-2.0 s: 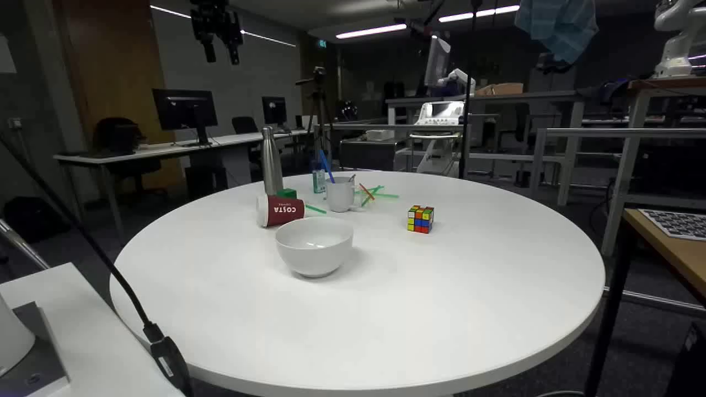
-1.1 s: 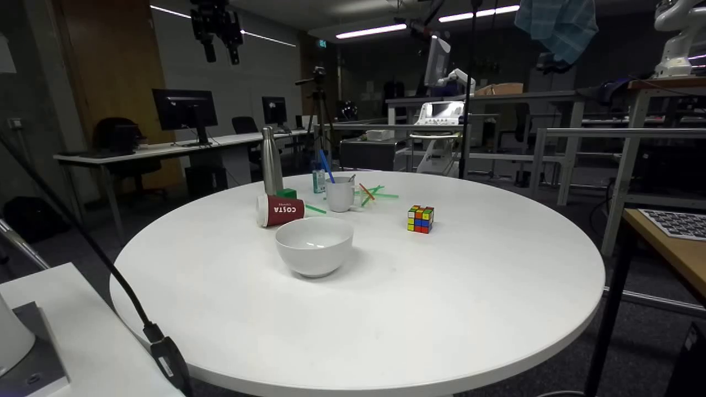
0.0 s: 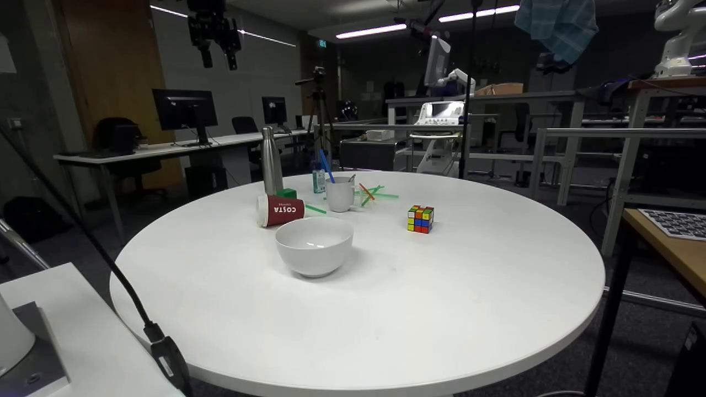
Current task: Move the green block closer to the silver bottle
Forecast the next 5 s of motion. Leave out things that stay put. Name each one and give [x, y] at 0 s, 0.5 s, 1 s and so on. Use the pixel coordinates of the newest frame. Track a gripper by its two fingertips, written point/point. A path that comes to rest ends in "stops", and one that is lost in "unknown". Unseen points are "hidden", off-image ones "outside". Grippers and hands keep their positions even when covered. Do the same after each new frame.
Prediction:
gripper: [234, 72]/[211, 68] [238, 79]/[212, 75] [241, 94]/[214, 90] [263, 110]/[236, 109] [286, 115]/[259, 117] [298, 123]/[272, 124] [301, 132]/[276, 132] [303, 144]/[278, 144] [301, 151]/[277, 150] [297, 160]/[273, 158] [297, 167]/[273, 165]

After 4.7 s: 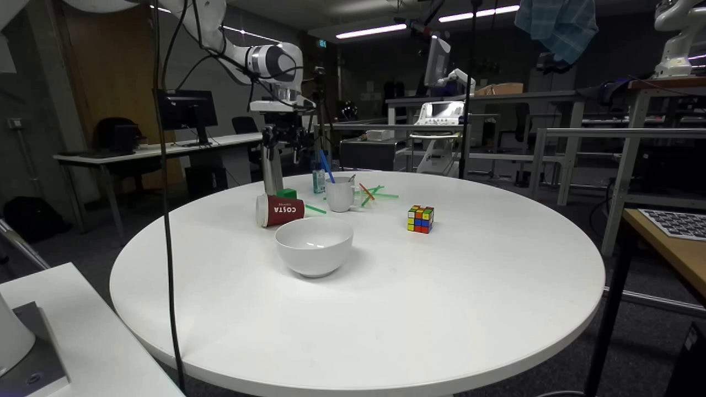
gripper: [297, 163]/[273, 161] [299, 167]/[275, 166] [300, 163]/[276, 162] [303, 155]/[279, 155] [303, 155]/[280, 154] [303, 155]/[280, 154] [303, 155]/[280, 154] [303, 161]/[280, 161] [305, 183]/[281, 182] [307, 190]/[284, 188] [309, 193]/[286, 190]

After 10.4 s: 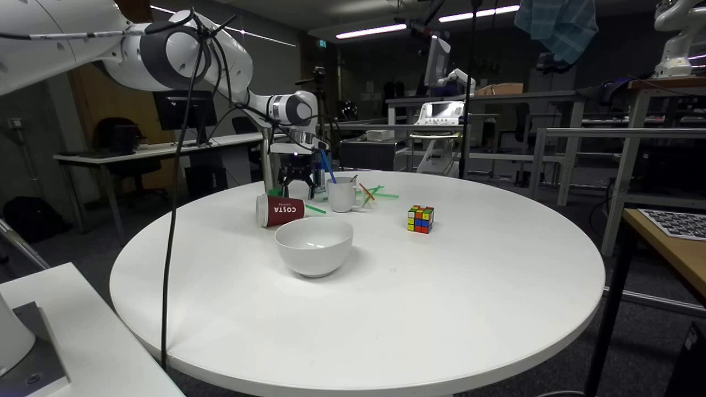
gripper: [310, 199]/[287, 197] [305, 199]/[282, 197] [300, 198]/[276, 196] [301, 197]/[277, 195] [297, 196]/[273, 194] [298, 193]/[275, 191] [302, 181]/[279, 180] [304, 173]/[281, 173] stops

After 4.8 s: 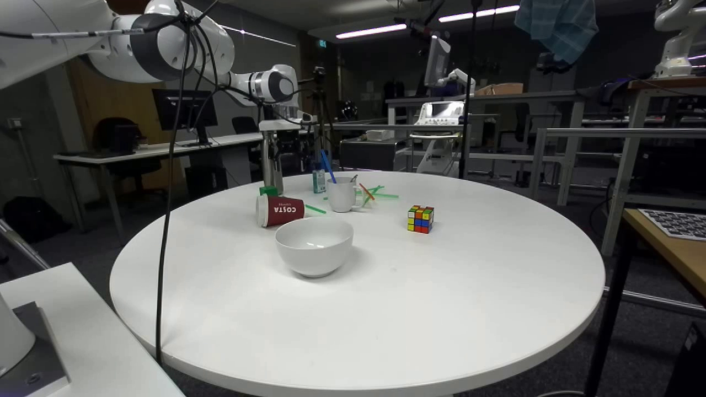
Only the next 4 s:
gripper: [303, 170]/[280, 171] [304, 171]/[281, 172] [310, 163]/[287, 164] [313, 147]/[290, 149] [313, 130]/[290, 133] [309, 123]/[287, 126] stops

